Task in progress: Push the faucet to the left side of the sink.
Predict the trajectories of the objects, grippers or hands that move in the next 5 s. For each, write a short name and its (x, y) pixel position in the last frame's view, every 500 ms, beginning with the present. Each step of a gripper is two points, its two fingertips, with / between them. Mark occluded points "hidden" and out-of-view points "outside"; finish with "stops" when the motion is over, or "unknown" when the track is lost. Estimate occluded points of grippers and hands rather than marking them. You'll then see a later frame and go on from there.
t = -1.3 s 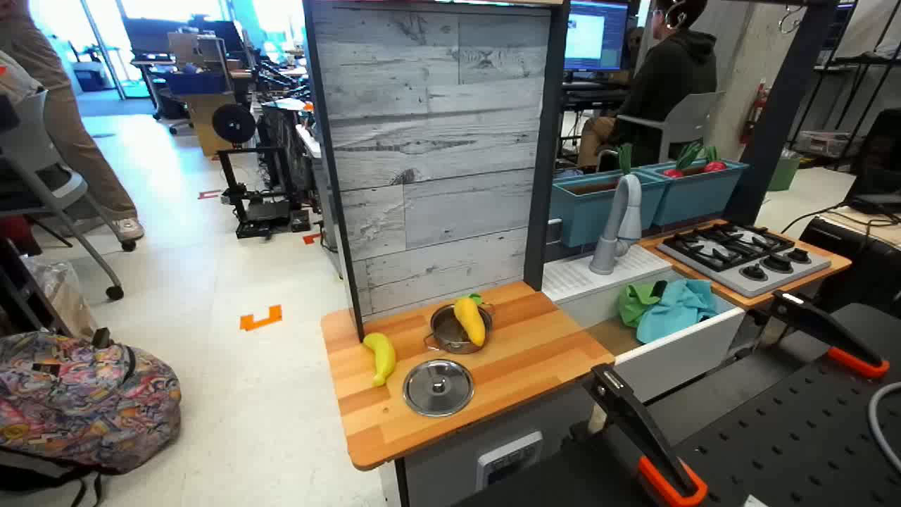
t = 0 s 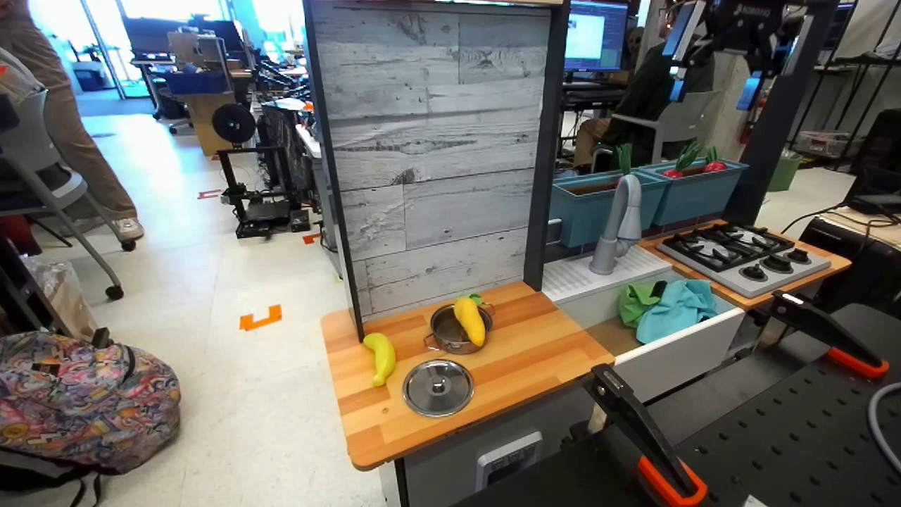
gray toy faucet: (619, 224) (619, 224) (619, 224) (619, 224) (619, 224) (619, 224) (619, 224) (615, 224) (610, 223) (601, 218) (601, 218)
gripper: (743, 110)/(680, 104) (738, 161)/(681, 152) (704, 196)/(651, 189) (680, 215)/(631, 208) (660, 211)/(631, 207) (666, 206)/(623, 200) (639, 213)/(632, 212) (629, 213)/(625, 212) (611, 210)/(607, 209) (589, 202)/(585, 200) (592, 202)/(565, 191)

